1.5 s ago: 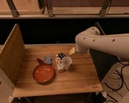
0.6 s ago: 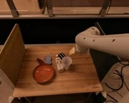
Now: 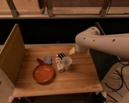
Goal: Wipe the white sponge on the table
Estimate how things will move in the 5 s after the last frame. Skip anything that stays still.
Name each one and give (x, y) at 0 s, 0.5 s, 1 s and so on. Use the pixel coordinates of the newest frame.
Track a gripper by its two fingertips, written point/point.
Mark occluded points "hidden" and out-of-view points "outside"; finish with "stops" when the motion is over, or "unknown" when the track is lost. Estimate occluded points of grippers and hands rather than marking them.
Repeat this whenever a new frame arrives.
robot's right gripper: (71, 54)/(86, 53) (70, 53)/(84, 52) (62, 51)/(75, 47) (58, 52)/(71, 46) (59, 50)/(71, 44) (48, 55)/(58, 47) (48, 58)/(56, 50) (47, 58)/(56, 51) (47, 56)/(57, 50) (43, 60)/(53, 55) (44, 61)/(54, 57)

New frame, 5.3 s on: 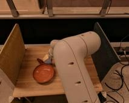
robot's right gripper: (44, 61)/(54, 58) (44, 61)/(54, 58) (46, 61)/(56, 58) (47, 61)/(56, 58) (47, 61)/(57, 57) (45, 62)/(54, 57) (46, 62)/(51, 60) (49, 61)/(50, 60) (52, 60)/(53, 60) (55, 59)/(55, 59) (49, 59)/(50, 58)

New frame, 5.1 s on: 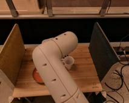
robot's right gripper: (48, 59)/(49, 59) (51, 63)/(51, 62) (50, 59)/(51, 59) (46, 59)/(46, 58) (46, 61)/(46, 60) (52, 59)/(53, 59) (50, 56)/(51, 56) (46, 58)/(46, 58) (49, 61)/(50, 61) (52, 57)/(52, 57) (46, 58)/(50, 54)

